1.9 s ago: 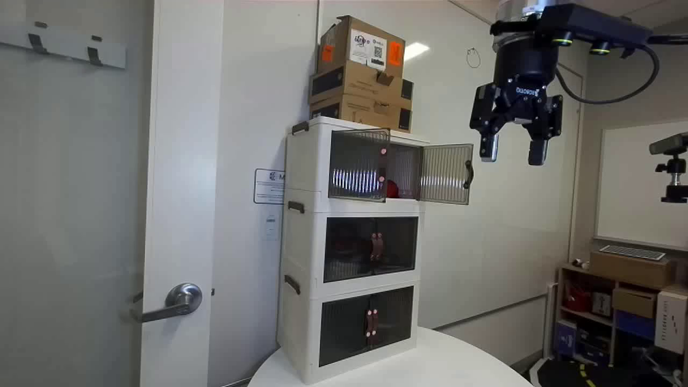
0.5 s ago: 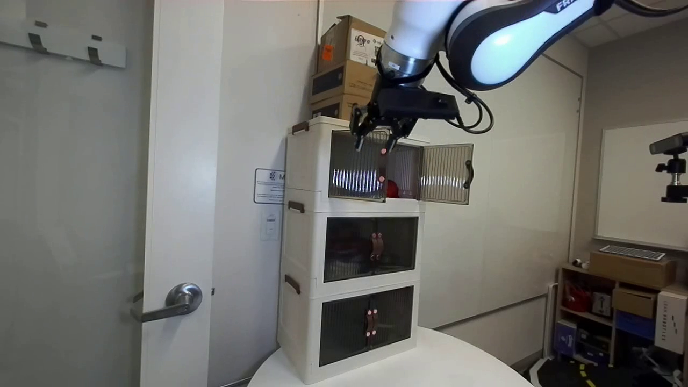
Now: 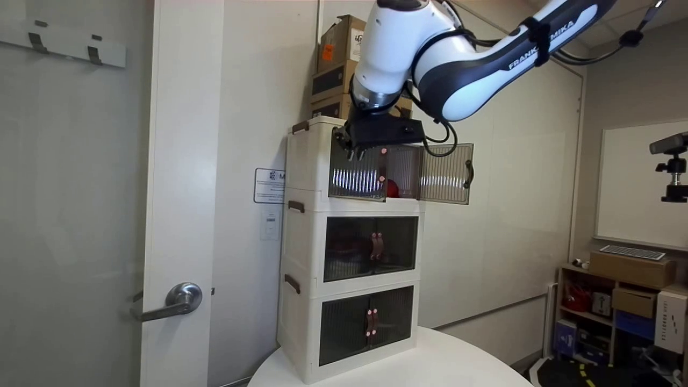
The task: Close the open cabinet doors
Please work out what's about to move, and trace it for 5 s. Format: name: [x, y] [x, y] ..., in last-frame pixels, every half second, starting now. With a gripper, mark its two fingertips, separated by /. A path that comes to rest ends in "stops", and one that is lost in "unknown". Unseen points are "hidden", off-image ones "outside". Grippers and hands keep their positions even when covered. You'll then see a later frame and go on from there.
gripper: [357, 157]/[348, 158] [335, 163]/[335, 163] [362, 166]/[362, 166] [381, 166]/[381, 166] [356, 151]/[356, 151] [350, 169]/[350, 169] [425, 162]/[411, 161] [500, 127]/[466, 139] stops

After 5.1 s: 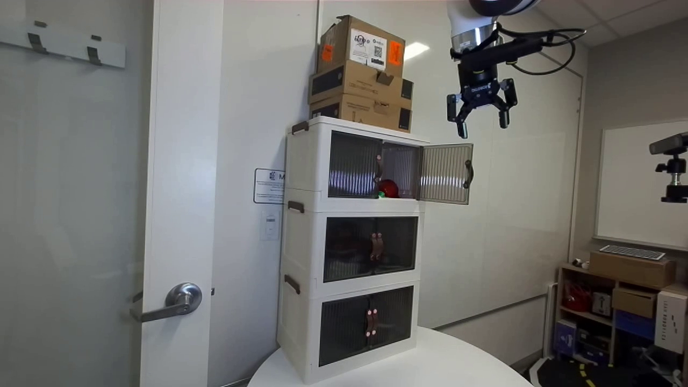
ribbed translucent cabinet door: [446, 174] [446, 174] [446, 174] [446, 174] [446, 174] [446, 174] [446, 174] [425, 172] [404, 170] stops
gripper: [502, 128]/[465, 138] [509, 130]/[480, 141] [501, 137]/[483, 143] [525, 143]/[512, 146] [543, 147]/[531, 152] [510, 158]/[508, 159] [473, 170]/[473, 170] [424, 143]/[424, 143] [398, 109]/[398, 109] [439, 126]/[435, 121] [451, 130]/[443, 130]

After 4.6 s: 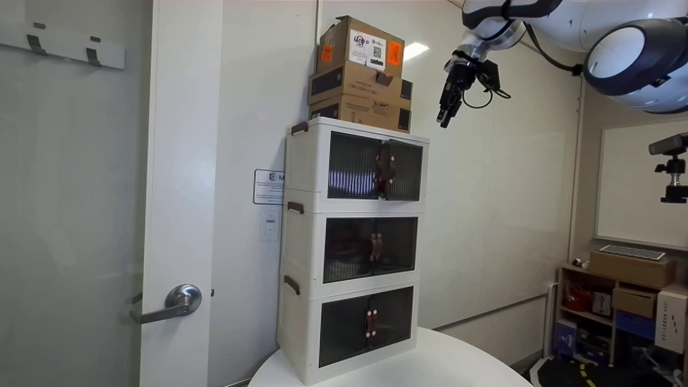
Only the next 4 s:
gripper: [444, 128]/[440, 123] [452, 133]/[443, 134] [439, 154]/[430, 156] [405, 154]/[403, 154] [398, 159]/[398, 159] [416, 173]/[410, 174] [445, 151]/[432, 153] [435, 144]/[414, 149] [423, 144]/[401, 148]

